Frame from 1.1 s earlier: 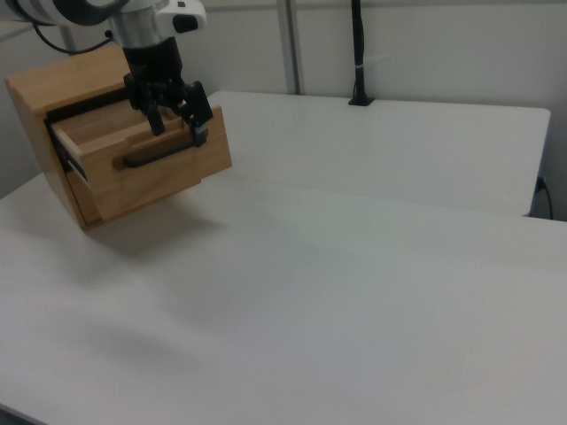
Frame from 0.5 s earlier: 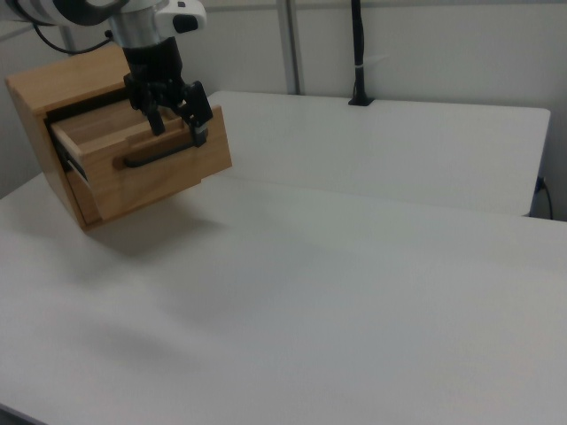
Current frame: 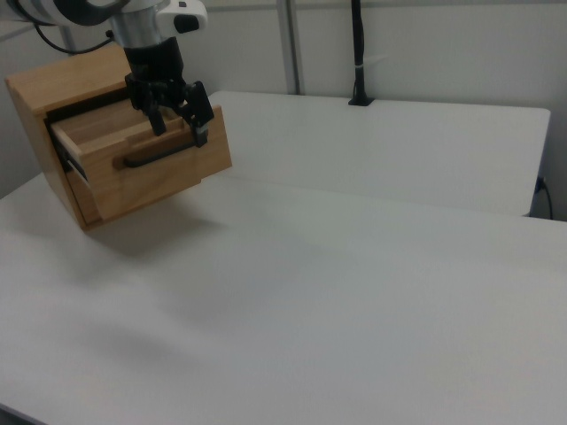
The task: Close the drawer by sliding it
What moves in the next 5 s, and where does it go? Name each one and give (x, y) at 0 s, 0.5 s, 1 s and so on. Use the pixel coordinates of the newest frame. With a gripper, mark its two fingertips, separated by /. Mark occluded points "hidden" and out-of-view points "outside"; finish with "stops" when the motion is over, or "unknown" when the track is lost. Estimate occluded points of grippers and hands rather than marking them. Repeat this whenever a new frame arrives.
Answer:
wooden drawer with black handle: (142, 155) (142, 155) (142, 155) (141, 154) (140, 153) (137, 150) (132, 144) (127, 138) (122, 133) (116, 127) (114, 124)
gripper: (200, 144)/(162, 134) (222, 148)/(169, 154) (230, 191)/(214, 194) (204, 185)/(204, 185) (192, 178)/(192, 178) (174, 161)/(174, 161) (153, 153)/(153, 153) (142, 141)/(141, 141) (134, 129)/(133, 129) (132, 125)/(132, 125) (121, 111)/(121, 112)

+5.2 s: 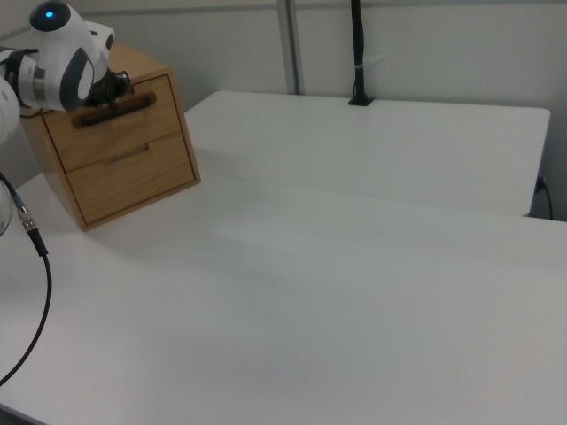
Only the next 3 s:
gripper: (113, 105)/(112, 105) (140, 95)/(139, 96) (165, 99)/(165, 99) (162, 127)/(161, 127) (183, 150)/(159, 146) (206, 149)/(161, 143) (208, 151)/(165, 143)

